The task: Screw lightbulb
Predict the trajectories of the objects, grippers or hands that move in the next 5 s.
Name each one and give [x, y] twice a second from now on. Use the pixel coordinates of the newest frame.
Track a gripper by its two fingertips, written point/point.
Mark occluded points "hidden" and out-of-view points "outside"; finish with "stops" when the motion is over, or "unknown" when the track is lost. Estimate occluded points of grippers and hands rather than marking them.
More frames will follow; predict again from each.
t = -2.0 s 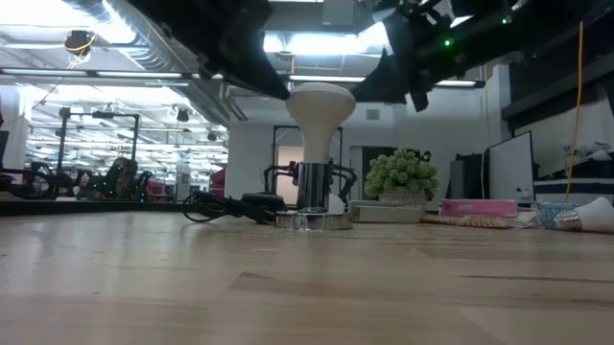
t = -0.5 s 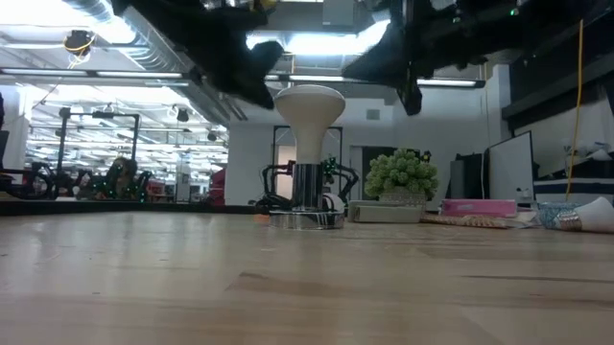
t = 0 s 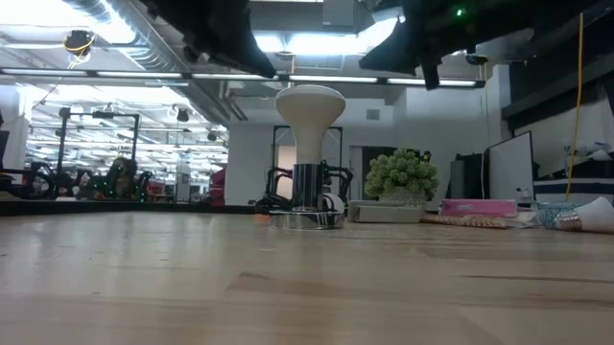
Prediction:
bundled black power cord: [290, 206] [290, 206] [313, 206] [323, 207] stops
robot's left gripper: [273, 73]/[274, 73] [279, 93]/[279, 93] [277, 100]/[277, 100] [277, 106]/[277, 106] [273, 89]/[273, 89] [270, 98]/[270, 98] outside outside outside stops
robot's right gripper: [361, 62]/[362, 62] [344, 98]/[345, 98] [339, 93]/[340, 94] [337, 81]/[337, 81] [348, 53]/[348, 54] [353, 70]/[353, 71] outside outside outside outside outside

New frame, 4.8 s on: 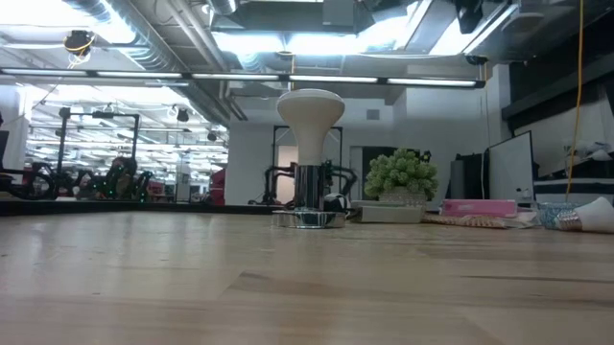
robot's left gripper: outside outside [230, 2]/[231, 2] [260, 62]/[260, 62] [279, 77]/[279, 77] [295, 104]/[295, 104] [295, 112]/[295, 112] [295, 115]/[295, 115] [295, 115]/[295, 115] [293, 114]/[293, 114] [279, 124]/[279, 124]
robot's right gripper: outside [389, 17]/[389, 17] [385, 32]/[385, 32] [377, 61]/[377, 61] [356, 62]/[357, 62] [339, 70]/[339, 71] [341, 77]/[341, 77] [342, 79]/[342, 79] [341, 94]/[341, 94] [343, 99]/[343, 99] [353, 107]/[353, 107]

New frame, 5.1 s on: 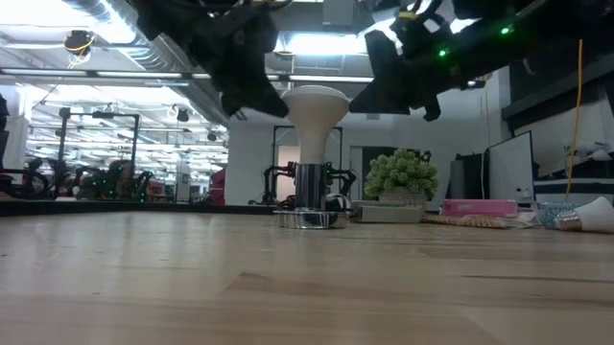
white light bulb: [315, 121] [314, 121] [314, 121] [315, 121] [323, 119] [327, 119] [327, 119] [327, 119] [343, 117] stops
chrome lamp socket base: [311, 200] [311, 200] [311, 200] [312, 200] [319, 200] [323, 200] [323, 200] [323, 200] [342, 201] stops
bundled black power cord: [315, 207] [315, 207] [315, 207] [311, 207] [290, 206] [278, 206] [278, 206] [278, 206] [261, 208] stops
robot's left gripper: [285, 114]/[285, 114] [269, 100]/[269, 100] [279, 87]/[279, 87] [291, 105]/[291, 105] [283, 106]/[283, 106] [280, 80]/[280, 80] [290, 83]/[290, 83] [305, 102]/[305, 102] [302, 100]/[302, 100] [297, 75]/[297, 75] [304, 89]/[304, 89]
robot's right gripper: [352, 108]/[352, 108] [358, 75]/[358, 75] [348, 87]/[348, 87] [350, 108]/[350, 109] [350, 117]/[350, 117] [354, 104]/[354, 104] [365, 65]/[365, 65] [365, 102]/[365, 102] [363, 116]/[363, 116] [364, 97]/[365, 97] [369, 71]/[369, 71]

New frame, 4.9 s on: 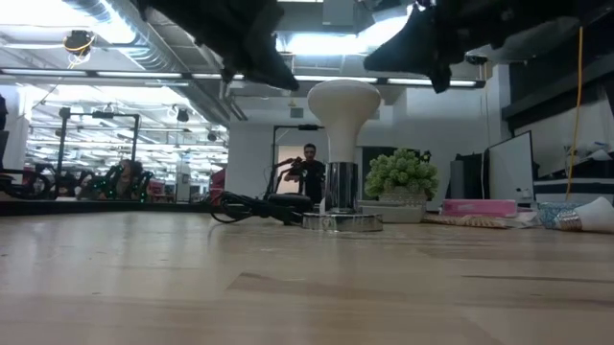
chrome lamp socket base: [342, 201] [341, 201] [339, 200] [336, 201] [336, 201] [336, 201] [334, 201] stops
bundled black power cord: [261, 208] [255, 208] [248, 209] [244, 209] [244, 209] [244, 209] [243, 209] [243, 210] [243, 210] [256, 210] [291, 212]
robot's left gripper: [297, 86]/[297, 86] [314, 96]/[314, 96] [315, 86]/[315, 86] [315, 66]/[315, 66] [302, 92]/[302, 92] [304, 100]/[304, 100] [307, 84]/[307, 84] [311, 54]/[311, 54] [311, 93]/[311, 93] [314, 105]/[314, 105] [308, 109]/[308, 109]
robot's right gripper: [365, 65]/[366, 65] [373, 99]/[373, 99] [370, 109]/[371, 109] [372, 104]/[372, 104] [375, 81]/[375, 81] [369, 100]/[369, 100] [365, 111]/[365, 111] [370, 92]/[370, 92] [371, 63]/[372, 64] [365, 96]/[365, 96] [370, 104]/[370, 104]

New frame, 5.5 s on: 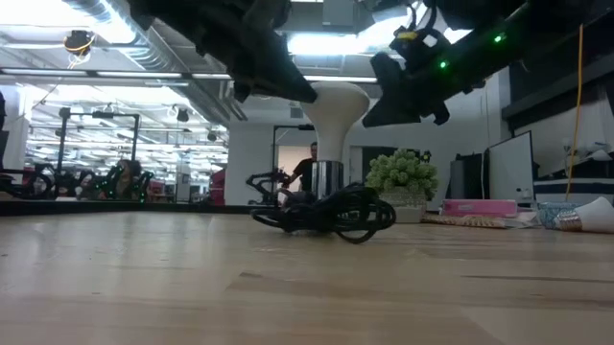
chrome lamp socket base: [327, 199] [328, 200] [330, 200] [333, 200] [337, 200] [330, 200] [329, 200] [330, 200] [333, 200] [341, 200] [340, 200]
bundled black power cord: [325, 213] [325, 213] [329, 213] [351, 213] [372, 214] [386, 214] [386, 214] [386, 214] [392, 213] [408, 212] [406, 212]
robot's left gripper: [315, 100]/[315, 100] [311, 70]/[311, 70] [303, 66]/[303, 66] [306, 102]/[306, 102] [305, 100]/[305, 100] [312, 82]/[312, 82] [306, 68]/[306, 68] [302, 105]/[302, 105] [304, 107]/[304, 107] [310, 97]/[310, 97] [312, 72]/[312, 72]
robot's right gripper: [365, 122]/[365, 122] [359, 88]/[359, 88] [366, 36]/[366, 36] [361, 96]/[361, 96] [369, 107]/[369, 107] [359, 119]/[359, 119] [378, 62]/[378, 62] [366, 87]/[367, 87] [365, 117]/[366, 117] [357, 125]/[357, 125] [366, 102]/[367, 102]

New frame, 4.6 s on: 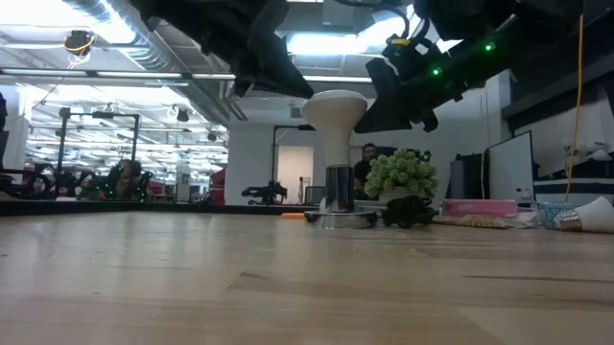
robot's left gripper: [311, 95]/[311, 95] [310, 72]/[310, 72] [310, 95]/[310, 95] [319, 101]/[319, 101] [321, 96]/[321, 96] [330, 73]/[330, 73] [309, 78]/[309, 78] [315, 106]/[315, 106] [316, 103]/[316, 103] [329, 81]/[329, 81] [323, 47]/[323, 47]
robot's right gripper: [356, 126]/[356, 126] [370, 85]/[370, 85] [367, 83]/[367, 84] [365, 103]/[365, 103] [364, 111]/[365, 111] [370, 100]/[370, 100] [380, 65]/[380, 66] [369, 100]/[369, 101] [371, 106]/[371, 107] [365, 115]/[365, 115] [376, 63]/[376, 63]

